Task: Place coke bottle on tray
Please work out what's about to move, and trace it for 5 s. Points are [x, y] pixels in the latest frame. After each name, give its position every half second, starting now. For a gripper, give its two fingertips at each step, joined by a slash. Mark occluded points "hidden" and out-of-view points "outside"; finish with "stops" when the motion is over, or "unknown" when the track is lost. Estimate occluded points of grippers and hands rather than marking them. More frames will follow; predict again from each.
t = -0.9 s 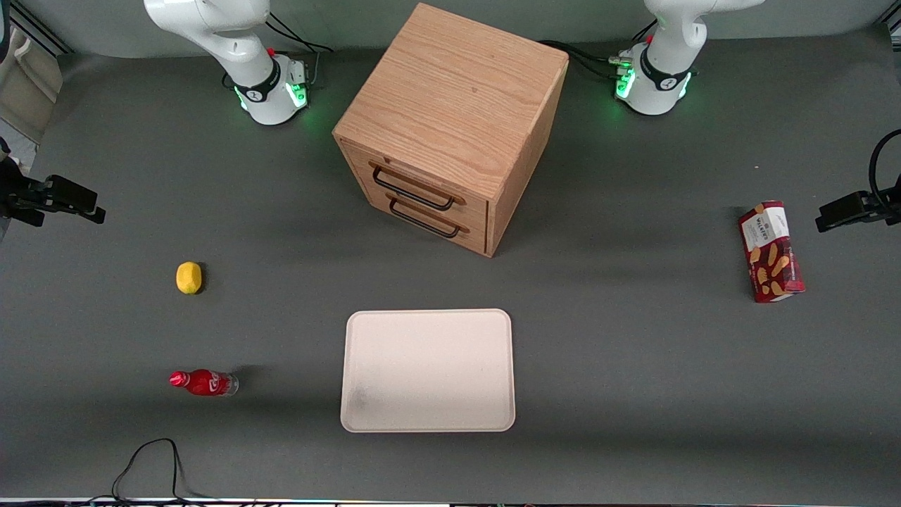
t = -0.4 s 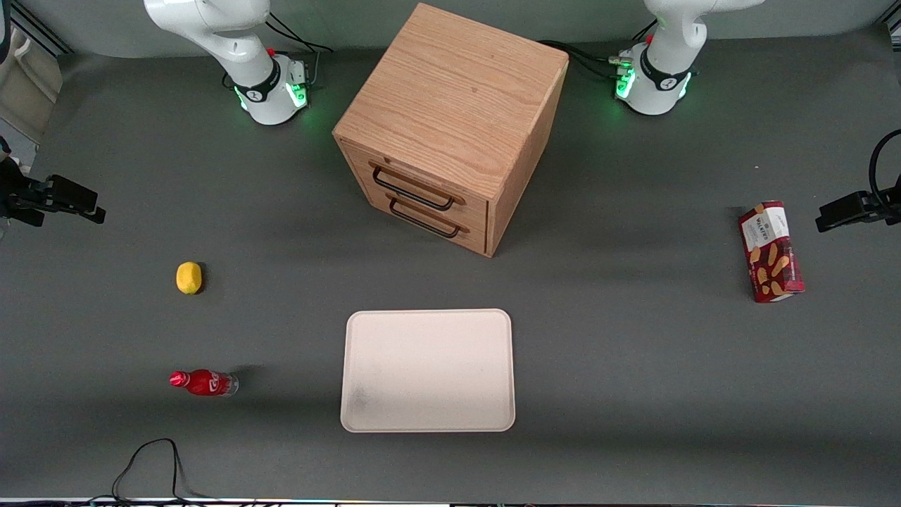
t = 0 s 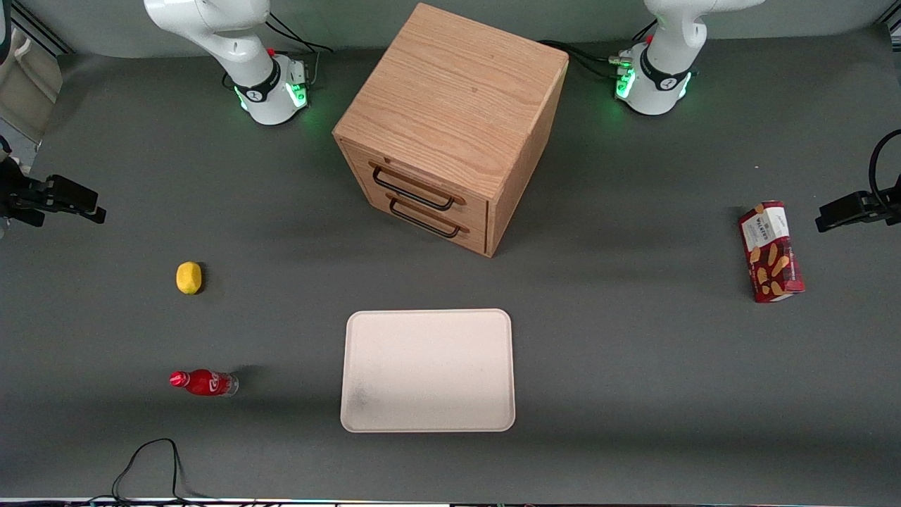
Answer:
gripper: [47, 222]/[103, 219] [49, 224]/[105, 221] [45, 253]/[102, 249] [48, 318]/[107, 312] [44, 343]/[102, 336] [90, 373]/[141, 367] [135, 391]/[181, 385] [158, 388]/[201, 382] [165, 385]/[208, 379] [178, 385]/[202, 381] [182, 384]/[197, 382]

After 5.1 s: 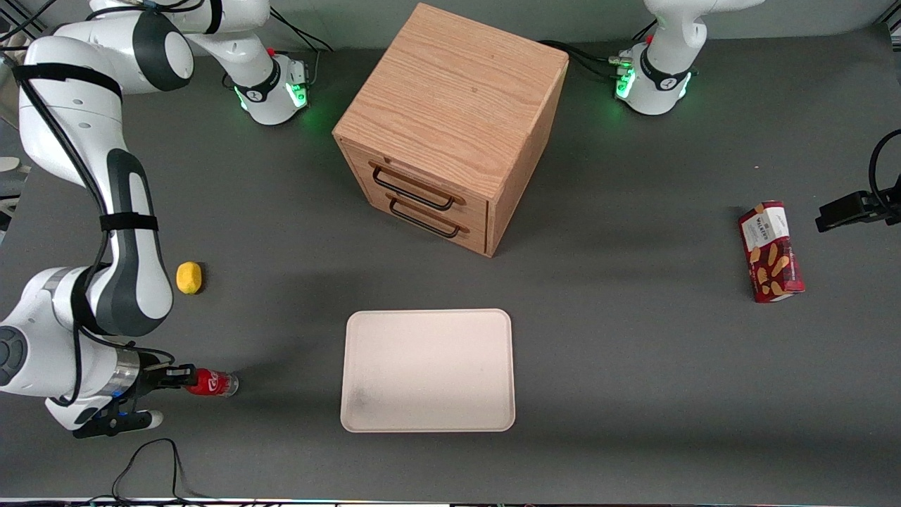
red coke bottle: [204, 382] [165, 363] [121, 314] [186, 307] [293, 305] [333, 336] [352, 365] [353, 382] [356, 389] stops
gripper: [181, 384]/[195, 382] [132, 363]/[149, 360] [79, 310]/[98, 306] [151, 303]/[171, 298] [270, 291]/[290, 288] [309, 326]/[327, 324] [333, 359]/[349, 357] [335, 377]/[350, 375] [336, 382]/[355, 378] [291, 361]/[339, 354] [185, 273]/[244, 269]

